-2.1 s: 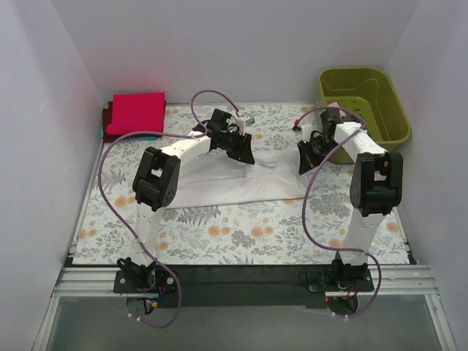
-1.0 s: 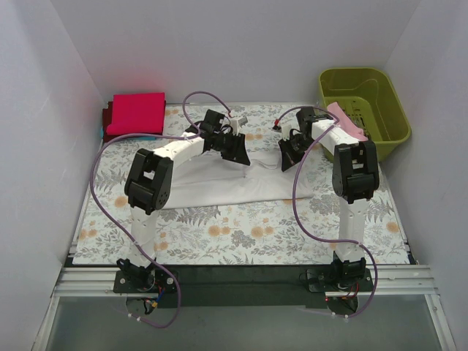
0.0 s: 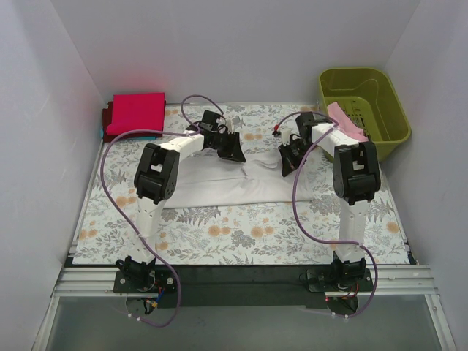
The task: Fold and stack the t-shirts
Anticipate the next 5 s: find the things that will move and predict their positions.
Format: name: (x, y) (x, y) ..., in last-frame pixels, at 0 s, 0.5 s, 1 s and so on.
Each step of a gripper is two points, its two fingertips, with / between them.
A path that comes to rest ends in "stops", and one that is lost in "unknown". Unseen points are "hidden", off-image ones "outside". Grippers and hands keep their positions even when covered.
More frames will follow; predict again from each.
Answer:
white t-shirt: (231, 181) (231, 181) (229, 177) (225, 172) (227, 174) (234, 185) (247, 194) (247, 195) (250, 183) (244, 168) (243, 165)
robot's left gripper: (246, 160)/(249, 158) (221, 153)/(225, 151) (191, 182)/(194, 182) (198, 212)/(202, 212) (215, 197)/(218, 197) (228, 223)/(231, 223) (261, 209)/(264, 208) (240, 186)/(242, 185) (230, 179)/(232, 177) (226, 161)/(228, 160) (220, 158)/(227, 153)
robot's right gripper: (284, 174)/(284, 174) (288, 175)/(288, 175) (289, 186)/(289, 186) (272, 133)/(273, 132) (278, 122)/(284, 116) (296, 151)/(300, 148) (286, 149)/(288, 148) (265, 160)/(265, 160) (260, 156)/(260, 156) (258, 143)/(258, 143) (253, 139)/(264, 131)

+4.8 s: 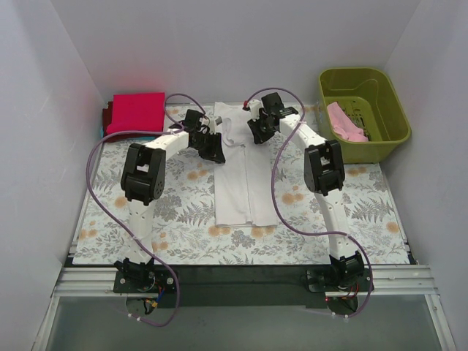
white t-shirt: (244, 165) (241, 165) (241, 165) (241, 166) (241, 166) (241, 167) (238, 172) (236, 178) (235, 174) (235, 169) (235, 167)
robot's left gripper: (225, 161)/(228, 158) (208, 135)/(224, 130) (210, 231)/(218, 239) (216, 232)/(223, 240) (218, 229)/(223, 236) (221, 232)/(221, 232) (223, 232)/(223, 232) (217, 235)/(217, 235) (217, 200)/(217, 200) (216, 176)/(216, 176) (211, 168)/(217, 169)
robot's right gripper: (256, 141)/(259, 138) (259, 114)/(274, 97) (271, 219)/(271, 204) (263, 225)/(261, 214) (265, 228)/(262, 217) (262, 223)/(262, 222) (263, 220)/(263, 220) (261, 219)/(261, 219) (255, 187)/(255, 187) (253, 169)/(253, 169) (254, 161)/(254, 149)

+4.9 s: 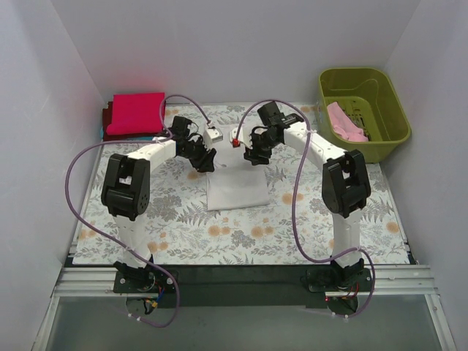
white t-shirt: (235, 167) (235, 167) (234, 167) (233, 167) (235, 171) (236, 184) (235, 190) (234, 196) (230, 214) (227, 230) (227, 230)
robot's left gripper: (212, 170)/(218, 171) (212, 193)/(217, 195) (216, 211)/(221, 214) (217, 213)/(217, 213) (217, 196)/(217, 196) (215, 218)/(215, 218) (213, 184)/(213, 184) (207, 181)/(207, 181) (207, 198)/(207, 198) (209, 194)/(215, 194) (227, 205)/(235, 206)
robot's right gripper: (253, 164)/(252, 151) (263, 190)/(262, 184) (262, 206)/(261, 201) (261, 200)/(261, 200) (262, 181)/(262, 181) (271, 210)/(271, 210) (261, 177)/(261, 177) (249, 172)/(249, 172) (257, 202)/(257, 202) (254, 176)/(255, 174) (240, 191)/(240, 191)

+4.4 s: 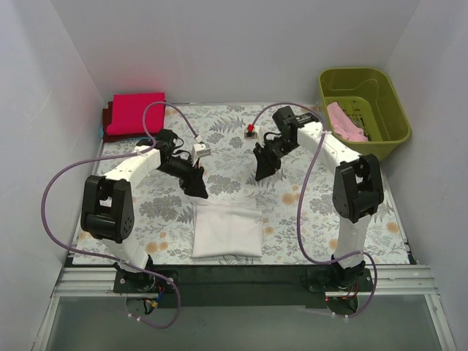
white t-shirt: (227, 230) (227, 230) (227, 230) (227, 230) (227, 230) (227, 228) (225, 224) (227, 220) (229, 216) stops
robot's left gripper: (205, 196)/(212, 196) (226, 204)/(233, 205) (229, 209)/(236, 210) (230, 213)/(232, 213) (230, 210)/(230, 210) (229, 208)/(229, 208) (227, 200)/(227, 200) (224, 195)/(226, 197) (207, 183)/(213, 182) (202, 194)/(209, 191) (202, 195)/(208, 192)
robot's right gripper: (255, 181)/(256, 178) (241, 190)/(241, 190) (234, 195)/(234, 195) (231, 200)/(231, 200) (231, 210)/(231, 210) (233, 214)/(233, 214) (233, 214)/(233, 214) (231, 201)/(236, 198) (252, 174)/(260, 169) (250, 188)/(256, 182) (253, 193)/(254, 191)

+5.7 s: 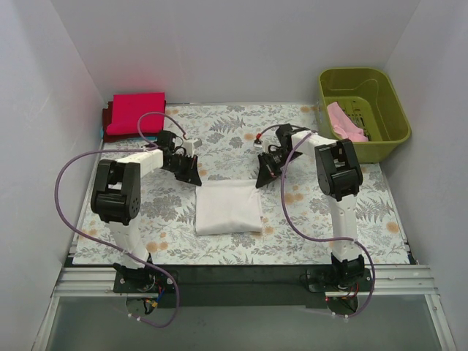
white t-shirt: (229, 207) (230, 198) (229, 198) (229, 196) (230, 195) (231, 193) (231, 192) (236, 187) stops
robot's left gripper: (205, 184)/(205, 184) (203, 168)/(212, 159) (221, 221)/(229, 202) (216, 226)/(223, 207) (226, 190)/(232, 172) (220, 182)/(224, 165) (215, 188)/(219, 172) (211, 180)/(216, 162) (177, 168)/(179, 145) (175, 181)/(177, 158) (174, 186)/(177, 163)
robot's right gripper: (257, 187)/(257, 187) (259, 167)/(269, 163) (236, 216)/(244, 220) (244, 219)/(250, 224) (238, 174)/(242, 176) (243, 172)/(247, 177) (239, 187)/(244, 190) (246, 182)/(253, 185) (223, 186)/(226, 177) (209, 211)/(211, 203) (210, 216)/(212, 210)

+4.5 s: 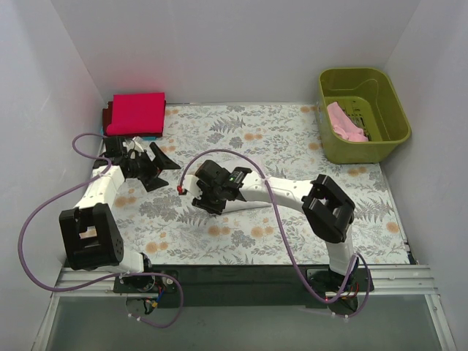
white t-shirt: (236, 186) (234, 186) (234, 186) (229, 189) (226, 190) (225, 190) (222, 186) (213, 172) (187, 130) (170, 113) (162, 107)
robot's left gripper: (175, 181)/(177, 159) (174, 187)/(177, 164) (178, 192)/(179, 170) (195, 192)/(195, 169) (206, 191)/(206, 173) (206, 187)/(207, 176) (206, 181)/(206, 180) (201, 157)/(201, 157) (178, 115)/(179, 115) (166, 96)/(167, 95) (161, 89)/(162, 88)
robot's right gripper: (209, 211)/(211, 204) (210, 215)/(211, 210) (210, 206)/(210, 206) (201, 199)/(201, 199) (196, 195)/(196, 195) (194, 196)/(194, 196) (194, 196)/(195, 192) (230, 169)/(242, 151) (251, 179)/(263, 161) (255, 183)/(267, 165) (255, 183)/(267, 165)

